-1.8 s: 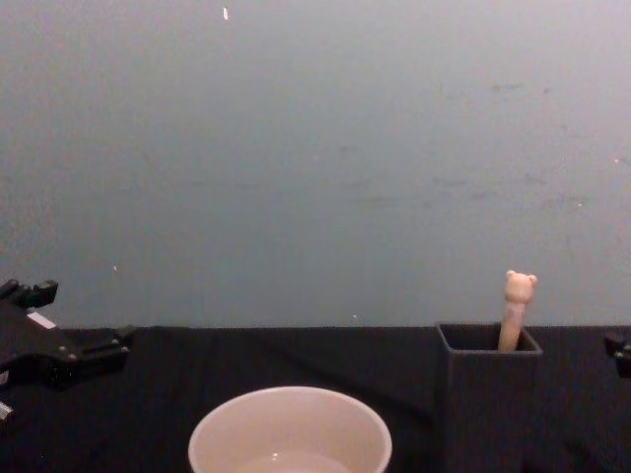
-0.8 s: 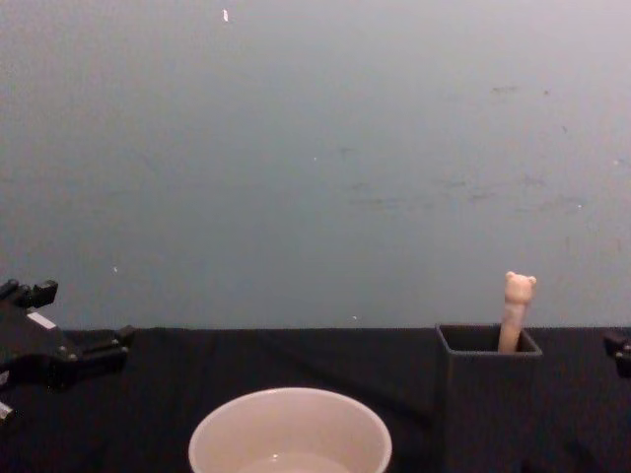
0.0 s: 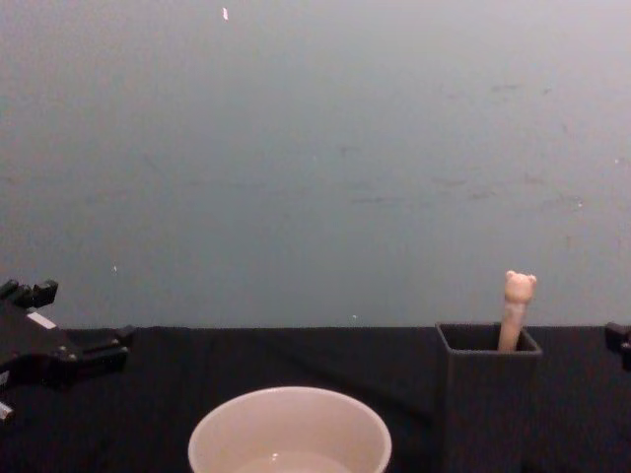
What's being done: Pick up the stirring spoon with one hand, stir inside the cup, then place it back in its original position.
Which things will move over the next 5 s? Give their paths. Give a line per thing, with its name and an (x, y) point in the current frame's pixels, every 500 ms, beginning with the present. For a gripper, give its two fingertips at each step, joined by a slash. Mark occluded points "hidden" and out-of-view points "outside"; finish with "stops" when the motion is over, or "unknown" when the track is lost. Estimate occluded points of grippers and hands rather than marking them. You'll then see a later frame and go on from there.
spoon with bear-shaped handle: (501, 381) (501, 381) (501, 381) (501, 381) (501, 381) (501, 381) (501, 381) (503, 380) (503, 369) (501, 322) (477, 257)
robot's right gripper: (616, 335)/outside (577, 318)/outside (510, 310)/(571, 283) (480, 314)/(539, 293) (479, 314)/(537, 293) (483, 311)/(532, 293) (499, 306)/(520, 298) (505, 305)/(518, 300) (504, 296)/(516, 291) (513, 240)/(525, 237) (517, 149)/(530, 147)

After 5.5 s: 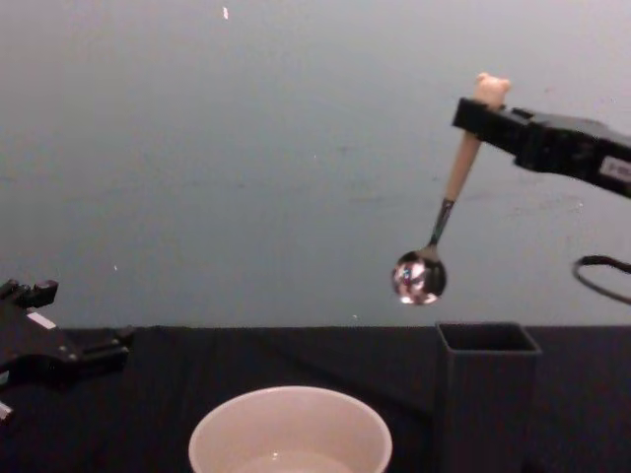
spoon with bear-shaped handle: (453, 191) (365, 252) (332, 344) (294, 376) (270, 401) (296, 395) (322, 389) (298, 398) (262, 410) (281, 382) (323, 385)
robot's right gripper: (462, 115)/(474, 114) (366, 175)/(378, 172) (323, 266)/(335, 259) (281, 311)/(293, 302) (247, 318)/(260, 309) (281, 293)/(294, 286) (316, 303)/(328, 296) (289, 334)/(302, 325) (249, 326)/(263, 318) (269, 304)/(282, 297) (326, 310)/(339, 304)

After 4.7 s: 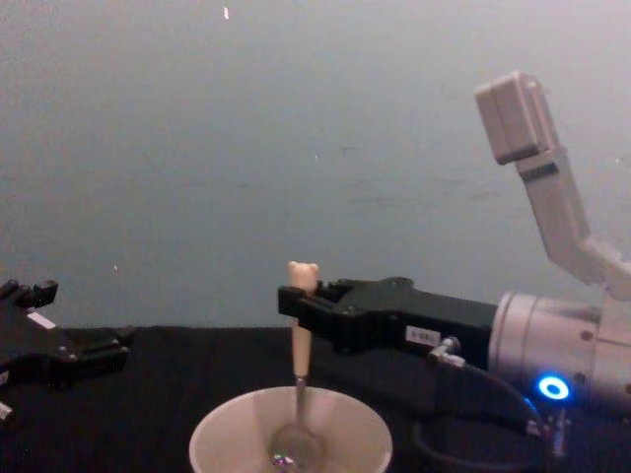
spoon with bear-shaped handle: (301, 372) (338, 394) (300, 430) (270, 419) (301, 383) (323, 397) (288, 428) (299, 389) (333, 378) (324, 380) (326, 348)
robot's right gripper: (290, 299)/(303, 293) (332, 318)/(344, 311) (293, 344)/(306, 336) (247, 341)/(261, 333) (291, 306)/(304, 300) (330, 326)/(342, 318) (279, 361)/(292, 350) (295, 318)/(309, 310) (339, 301)/(352, 294) (332, 318)/(345, 310) (331, 274)/(345, 269)

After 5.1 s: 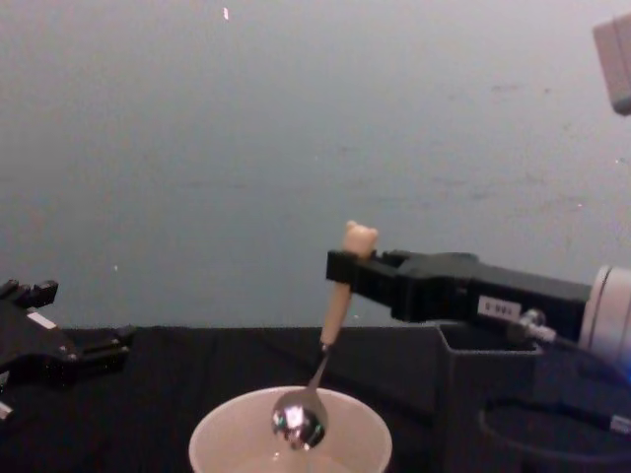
spoon with bear-shaped handle: (328, 338) (380, 262) (434, 209) (498, 209) (529, 235) (524, 287) (516, 343) (510, 366) (510, 373) (510, 373) (503, 377)
robot's right gripper: (337, 265)/(350, 261) (402, 188)/(415, 188) (459, 138)/(472, 140) (530, 137)/(541, 139) (557, 164)/(569, 165) (548, 214)/(560, 214) (531, 275)/(544, 273) (521, 296)/(534, 294) (520, 305)/(532, 303) stops

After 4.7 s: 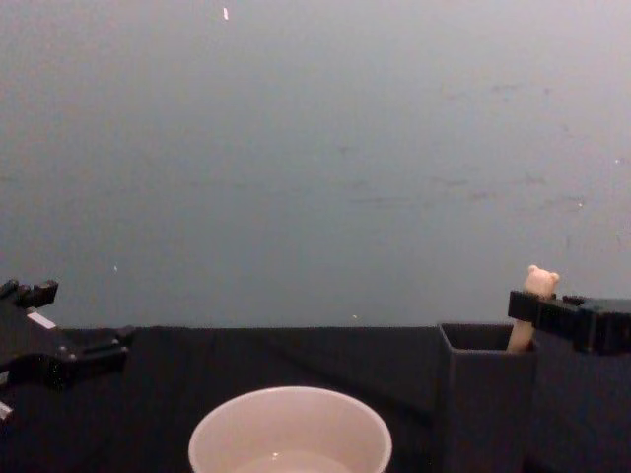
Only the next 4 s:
spoon with bear-shaped handle: (510, 373) (499, 379) stops
robot's right gripper: (519, 305)/(532, 303) (512, 304)/(534, 301) (497, 306)/(546, 299) (497, 288)/(558, 275) (577, 228)/outside (600, 360)/outside (598, 364)/outside stops

